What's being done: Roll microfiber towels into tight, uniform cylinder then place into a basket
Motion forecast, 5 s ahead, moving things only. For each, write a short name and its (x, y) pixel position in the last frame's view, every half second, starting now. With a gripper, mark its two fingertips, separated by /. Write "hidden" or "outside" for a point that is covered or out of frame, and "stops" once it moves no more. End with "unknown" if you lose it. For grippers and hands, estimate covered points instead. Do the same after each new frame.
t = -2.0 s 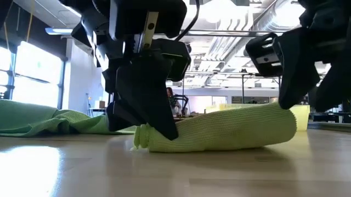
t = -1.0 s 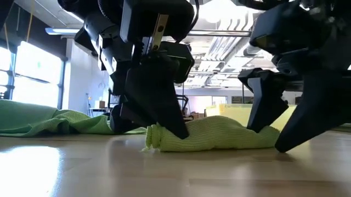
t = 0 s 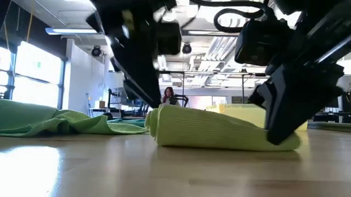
yellow-green rolled towel: (218, 130) (221, 133) (223, 137) (220, 137) (213, 135) (207, 134) (202, 134) (199, 130) (215, 130) (222, 130) (224, 129)
left gripper: (157, 107)/(152, 110) (162, 124)/(163, 119) (167, 140)/(173, 128) (168, 144)/(171, 132) (166, 141)/(160, 133) (168, 137)/(154, 134) (173, 132)/(159, 128) (161, 116)/(153, 116) (157, 112)/(159, 109) (161, 111)/(170, 107) (168, 108)/(176, 103)
right gripper: (268, 134)/(274, 144) (269, 134)/(276, 143) (271, 134)/(278, 142) (270, 129)/(281, 137) (266, 121)/(285, 131) (261, 117)/(284, 132) (250, 125)/(263, 140) (248, 128)/(254, 138) (270, 130)/(275, 136) (277, 129)/(283, 134) (278, 129)/(284, 134)

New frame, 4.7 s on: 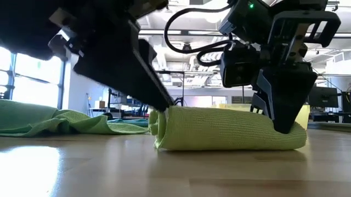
yellow-green rolled towel: (224, 130) (224, 129) (224, 129) (224, 130) (227, 133) (230, 134) (229, 133) (229, 133) (227, 134) (224, 137) (218, 133)
left gripper: (163, 111)/(173, 106) (170, 106)/(178, 101) (179, 98)/(185, 93) (180, 104)/(186, 100) (180, 127)/(180, 125) (182, 138)/(174, 138) (183, 137)/(173, 137) (184, 137)/(171, 136) (184, 136)/(170, 136) (184, 136)/(170, 135) (161, 121)/(154, 121)
right gripper: (278, 129)/(284, 134) (278, 129)/(284, 134) (278, 129)/(284, 134) (278, 129)/(284, 134) (278, 128)/(284, 133) (263, 104)/(268, 109) (258, 92)/(276, 95) (265, 102)/(299, 104) (264, 109)/(298, 118) (259, 122)/(289, 139) (257, 128)/(275, 147)

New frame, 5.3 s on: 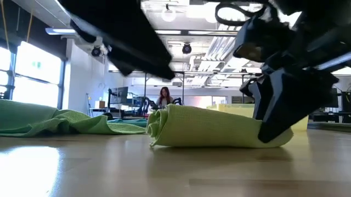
yellow-green rolled towel: (216, 128) (214, 126) (216, 135) (216, 134) (212, 134) (219, 130) (247, 72) (252, 90) hidden hidden hidden
left gripper: (172, 78)/(168, 78) (191, 106)/(194, 101) (191, 138)/(185, 135) (192, 139)/(186, 136) (189, 138)/(184, 135) (155, 100)/(152, 101) (145, 82)/(141, 83) (152, 82)/(149, 84) (151, 84)/(148, 85) (152, 85)/(148, 87) (148, 89)/(145, 91)
right gripper: (257, 127)/(263, 142) (256, 129)/(262, 140) (257, 127)/(265, 138) (225, 123)/(241, 136) (213, 126)/(222, 147) (221, 125)/(224, 143) (243, 70)/(245, 76) (250, 87)/(250, 92) (254, 109)/(256, 113) (256, 118)/(261, 121) (256, 111)/(260, 114)

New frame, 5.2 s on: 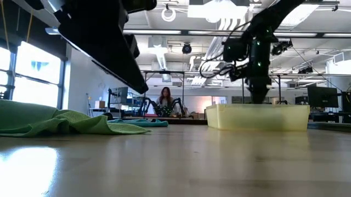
green microfiber towel: (58, 121) (58, 121) (58, 121) (58, 121) (63, 123) (88, 126) (87, 126) (86, 126) (85, 126) (94, 125) (103, 124)
left gripper: (145, 92)/(141, 93) (98, 77)/(106, 78) (89, 95)/(94, 92) (95, 113)/(100, 111) (106, 126)/(113, 125) (141, 130)/(150, 128) (122, 126)/(126, 123) (103, 121)/(101, 118) (83, 117)/(77, 113) outside outside
right gripper: (256, 107)/(258, 109) (226, 80)/(228, 82) (209, 63)/(211, 66) (197, 68)/(200, 71) (179, 73)/(182, 76) (190, 77)/(192, 79) (191, 96)/(199, 102) (192, 116)/(206, 124) (194, 136)/(213, 147) (203, 119)/(217, 127) (213, 103)/(222, 108)

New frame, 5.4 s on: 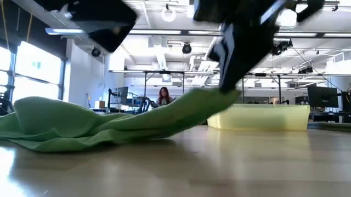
green microfiber towel: (110, 123) (184, 112) (247, 107) (225, 90) (211, 68) (237, 66) (221, 71) (214, 74) (207, 77) (207, 81) (210, 86)
right gripper: (221, 90)/(225, 93) outside outside outside outside outside outside outside outside outside (207, 12)/(211, 14)

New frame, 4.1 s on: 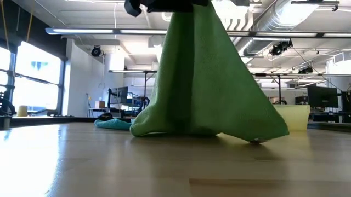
green microfiber towel: (206, 78) (208, 82) (210, 87) (207, 91) (207, 95) (207, 100) (207, 100) (201, 108) (201, 113) (202, 114) (209, 115)
left gripper: outside outside (215, 65)/(200, 63) (218, 93)/(201, 91) (214, 81)/(199, 81) (207, 78)/(197, 78) (194, 68)/(190, 68) (194, 68)/(190, 68) (202, 76)/(198, 75) (212, 86)/(208, 86) (226, 95)/(221, 94)
right gripper: outside outside (207, 12)/(211, 14) (207, 25)/(211, 27) (208, 34)/(211, 36) (205, 34)/(208, 36) (200, 31)/(207, 36) (207, 47)/(220, 53) (226, 54)/(234, 58) (231, 56)/(239, 57) (249, 60)/(256, 62)

